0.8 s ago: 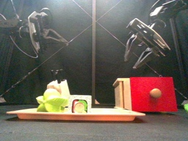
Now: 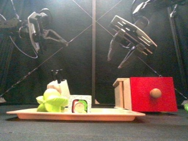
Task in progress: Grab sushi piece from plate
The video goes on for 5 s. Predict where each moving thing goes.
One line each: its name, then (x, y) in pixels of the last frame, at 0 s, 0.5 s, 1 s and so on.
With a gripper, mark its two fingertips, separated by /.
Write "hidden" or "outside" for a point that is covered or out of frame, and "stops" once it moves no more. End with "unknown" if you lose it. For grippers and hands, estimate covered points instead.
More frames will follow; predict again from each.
toy sushi piece: (80, 104) (80, 104) (80, 104) (80, 104) (79, 104) (79, 104) (78, 103) (80, 104) (82, 104) stops
green toy starfruit: (52, 102) (52, 102) (52, 102) (52, 102) (52, 102) (52, 102) (51, 102) (54, 102) (56, 102) stops
right gripper: (109, 61)/(119, 68) (94, 68)/(107, 75) (82, 77)/(98, 83) (75, 87)/(94, 91) (77, 92)/(96, 95) (74, 94)/(94, 97) (71, 97)/(91, 99) (72, 98)/(91, 101) (73, 95)/(92, 98) (71, 95)/(94, 97) (73, 102)/(96, 103)

